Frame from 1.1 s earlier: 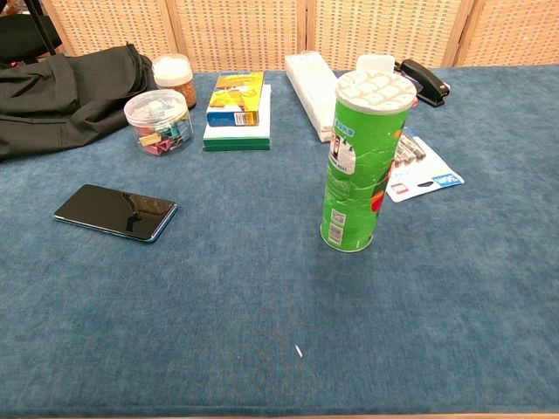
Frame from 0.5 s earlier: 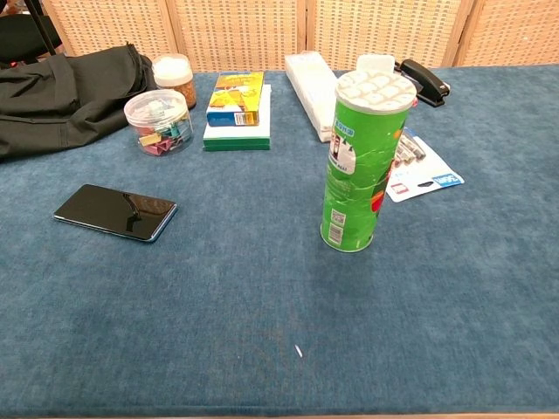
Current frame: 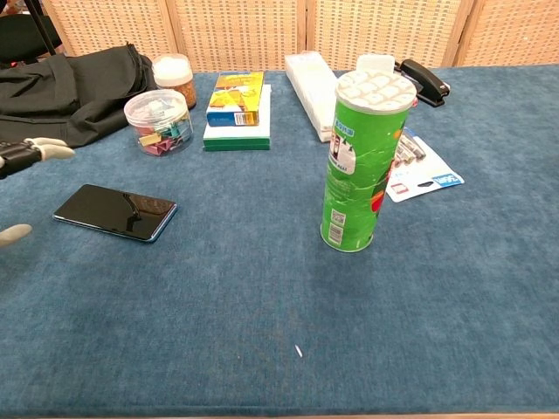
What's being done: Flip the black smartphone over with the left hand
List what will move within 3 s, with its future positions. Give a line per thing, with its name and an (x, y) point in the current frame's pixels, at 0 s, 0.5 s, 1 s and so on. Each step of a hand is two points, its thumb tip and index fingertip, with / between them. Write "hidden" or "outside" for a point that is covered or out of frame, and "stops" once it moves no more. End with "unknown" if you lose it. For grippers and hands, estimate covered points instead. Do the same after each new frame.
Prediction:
black and blue smartphone: (116, 212) (116, 212) (116, 212) (117, 212) (121, 201) (128, 183) (148, 178)
robot hand: (31, 229)/(74, 154) (66, 234)/(107, 166) (80, 232)/(120, 168) (89, 230)/(129, 172) (98, 210)/(133, 169) (109, 177)/(136, 162) (120, 151)/(139, 92)

